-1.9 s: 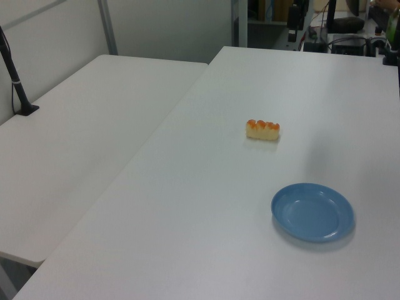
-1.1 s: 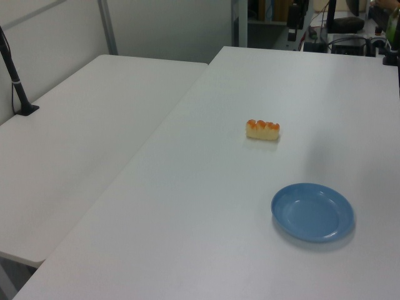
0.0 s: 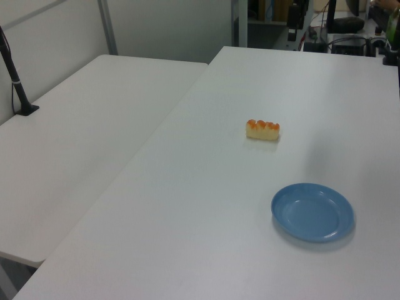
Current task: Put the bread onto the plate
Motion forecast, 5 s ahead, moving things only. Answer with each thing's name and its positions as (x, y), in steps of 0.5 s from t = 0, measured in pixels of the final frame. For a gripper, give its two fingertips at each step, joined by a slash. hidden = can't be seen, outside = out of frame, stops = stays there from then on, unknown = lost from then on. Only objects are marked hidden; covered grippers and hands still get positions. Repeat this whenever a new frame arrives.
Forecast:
gripper: (299, 30)/(292, 41) (299, 30)/(292, 42) (298, 31)/(291, 42) (298, 31)/(291, 43) (298, 33)/(291, 44) (299, 32)/(292, 44) (299, 31)/(295, 44) (295, 49)/(292, 62) (277, 82)/(272, 96) (271, 103)/(266, 117) (263, 118)/(256, 132)

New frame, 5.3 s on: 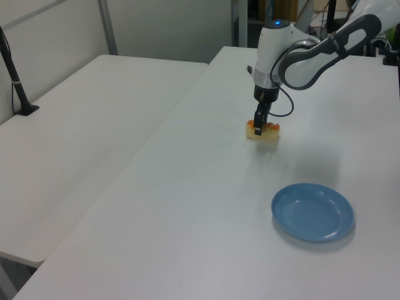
orange-topped bread: (262, 131) (269, 127) (291, 117) (314, 139) (321, 174) (315, 196) (311, 202) stops
gripper: (263, 124)/(258, 135) (266, 122)/(263, 130) (291, 105)/(290, 114) (315, 133)/(312, 142) (323, 170)/(320, 181) (313, 188)/(309, 200) (313, 184)/(305, 206) (305, 121)/(294, 140) (305, 50)/(293, 64) (316, 23)/(308, 34) (311, 15)/(302, 24)

